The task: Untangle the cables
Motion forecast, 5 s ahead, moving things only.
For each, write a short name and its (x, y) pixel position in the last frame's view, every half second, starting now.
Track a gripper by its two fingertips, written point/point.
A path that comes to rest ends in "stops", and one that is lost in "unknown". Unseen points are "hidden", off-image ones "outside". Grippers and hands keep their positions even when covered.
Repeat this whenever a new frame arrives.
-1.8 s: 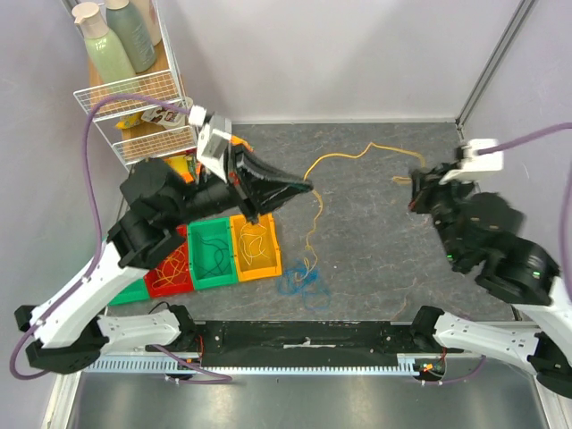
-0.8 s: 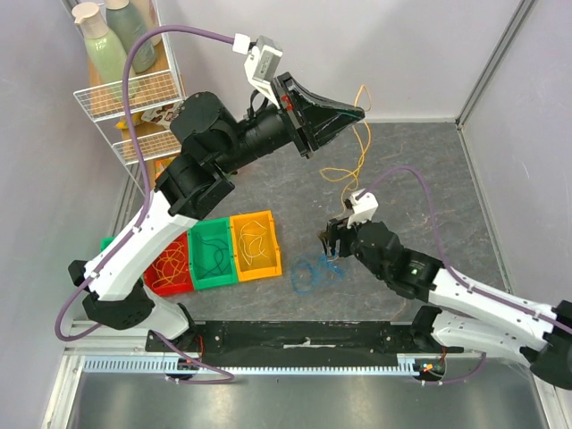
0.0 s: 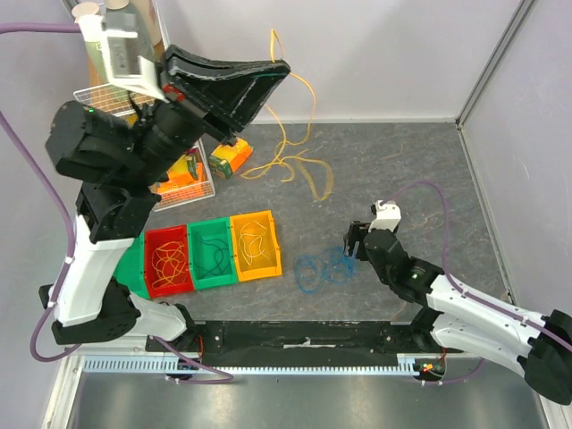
orange cable: (291, 148) (311, 170) hidden hidden (113, 191) (110, 197) (107, 191) (102, 169) (114, 157) (124, 185) (140, 203)
robot's left gripper: (290, 62)/(290, 62) (293, 112)/(293, 112) (164, 115)/(164, 115) (95, 160)/(95, 160) (61, 125)/(61, 125) (75, 138)/(75, 138) (62, 121)/(62, 121) (58, 94)/(58, 94) (53, 68)/(53, 68) (78, 117)/(78, 117) (107, 149)/(107, 149)
robot's right gripper: (346, 235)/(370, 235) (339, 239)/(365, 234) (337, 243)/(362, 236) (331, 245)/(355, 236) (331, 248)/(356, 238) stops

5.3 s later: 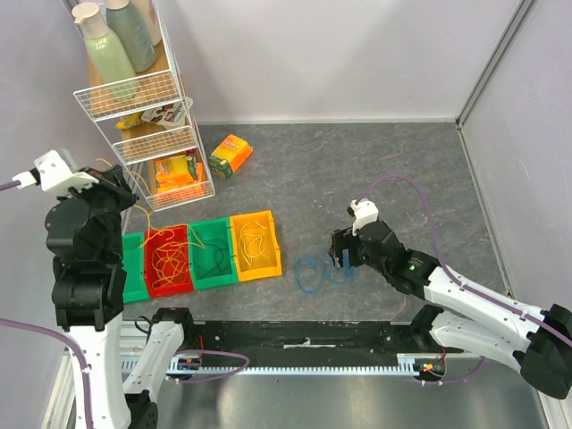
orange cable: (154, 219) (143, 219) (145, 229) (164, 240) (166, 246) (162, 249) (167, 253) (171, 263) (169, 266) stops
robot's left gripper: (117, 164)/(117, 164) (94, 164)/(94, 164) (109, 171)/(109, 171) (142, 187)/(142, 187) (131, 209)/(131, 209) (128, 207)/(128, 207) (154, 219)/(154, 219) (171, 245)/(171, 245) (176, 255)/(177, 254) (147, 241)/(161, 218) (146, 236)/(159, 221)

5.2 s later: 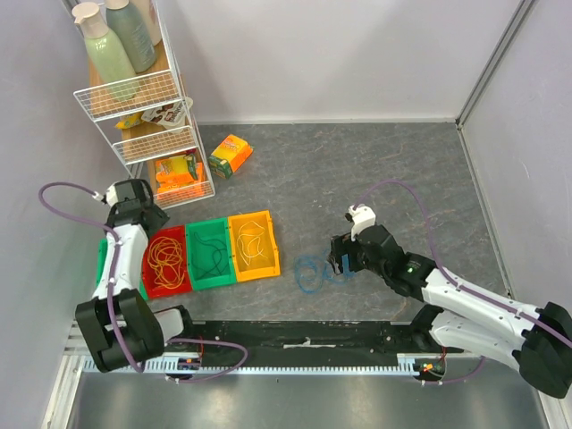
long blue cable: (317, 272) (317, 272) (317, 272) (324, 266) (332, 257) (339, 248) (331, 252) (324, 255) (315, 257) (306, 261) (307, 229)
bunched blue cable: (339, 266) (339, 266) (339, 265) (339, 255) (341, 241) (345, 230) (337, 247) (335, 265) (336, 267) stops
robot's left gripper: (145, 237)/(160, 222) (181, 238)/(200, 226) (277, 240)/(295, 242) (294, 268)/(306, 274) (307, 268)/(320, 273) (308, 257)/(323, 267) (314, 252)/(314, 252) (317, 249)/(317, 249) (322, 255)/(322, 255) (297, 240)/(297, 240) (283, 208)/(283, 208)
robot's right gripper: (330, 257)/(353, 247) (324, 259)/(347, 249) (334, 255)/(359, 252) (350, 264)/(356, 264) (351, 250)/(351, 250) (351, 238)/(351, 238) (358, 237)/(366, 237) (336, 259)/(359, 252) (314, 264)/(330, 257) (344, 254)/(344, 254) (362, 228)/(362, 228)

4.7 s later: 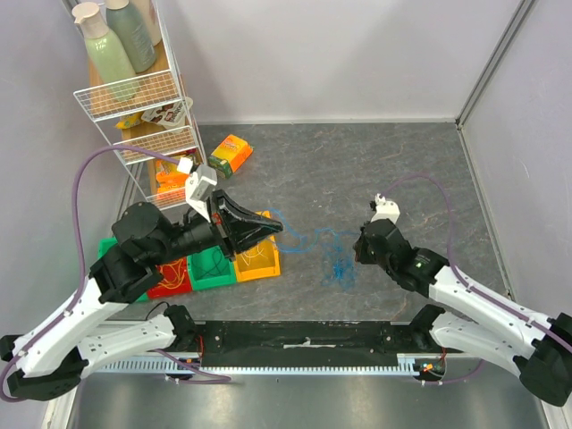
long blue cable: (307, 238) (306, 221) (301, 207) (283, 202) (274, 207) (295, 229) (311, 253) (315, 257) (316, 257) (313, 253) (303, 272)
robot's left gripper: (285, 224)/(285, 224) (283, 200)/(283, 200) (286, 189)/(286, 189) (222, 161)/(222, 161) (170, 171)/(170, 171) (252, 180)/(252, 180) (304, 223)/(304, 223) (317, 237)/(317, 237) (318, 239)/(319, 240) (312, 243)/(312, 243) (301, 240)/(301, 240)
robot's right gripper: (356, 245)/(356, 245) (367, 226)/(367, 226) (351, 230)/(351, 230) (360, 221)/(360, 221) (368, 222)/(368, 222) (325, 246)/(325, 246) (309, 253)/(309, 253) (307, 249)/(307, 249) (309, 248)/(309, 248) (306, 246)/(306, 246) (303, 252)/(303, 252)

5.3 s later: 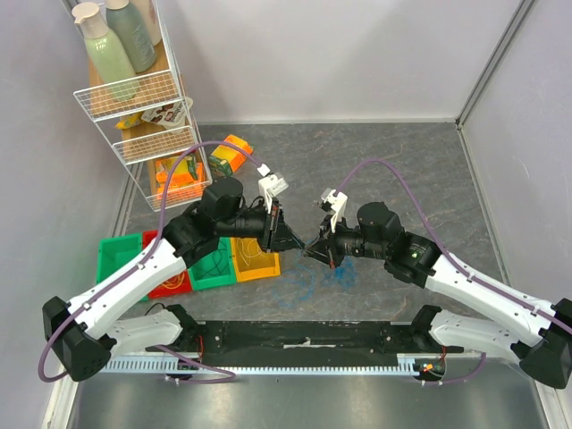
long blue cable: (298, 282) (291, 274) (275, 247) (207, 190) (96, 180) (105, 188) (111, 194) hidden hidden hidden (99, 185)
robot's left gripper: (303, 243)/(304, 244) (304, 245)/(304, 245) (262, 183)/(262, 183) (137, 83)/(137, 83) (23, 67)/(23, 67) (49, 123)/(49, 123) (23, 116)/(23, 116) (47, 167)/(47, 167) (10, 146)/(10, 146) (20, 144)/(20, 144) outside
robot's right gripper: (302, 252)/(302, 252) (302, 251)/(302, 251) (312, 242)/(331, 228) (308, 233)/(329, 218) (304, 232)/(324, 218) (302, 235)/(323, 221) (301, 238)/(321, 224) (303, 242)/(323, 228) (305, 243)/(325, 228) (304, 243)/(324, 229) (302, 247)/(321, 232)

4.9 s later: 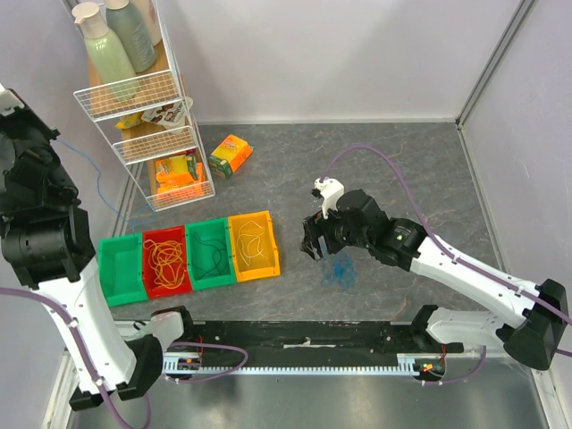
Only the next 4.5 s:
long blue cable: (100, 186) (96, 187) (105, 199) (91, 189) (108, 192) (116, 186) (111, 187) (94, 198) hidden hidden
robot's left gripper: (0, 94)/(0, 94) outside (57, 118)/(57, 118) outside (63, 122)/(63, 122) (70, 122)/(70, 122) (36, 116)/(36, 116) (13, 124)/(13, 124) (45, 163)/(45, 163) (67, 214)/(67, 214)
robot's right gripper: (302, 246)/(321, 232) (300, 244)/(319, 229) (299, 243)/(319, 228) (298, 241)/(317, 227) (296, 244)/(315, 229) (226, 266)/(239, 247) (214, 268)/(229, 248) (227, 266)/(242, 246) (240, 273)/(255, 253) (256, 278)/(272, 258)

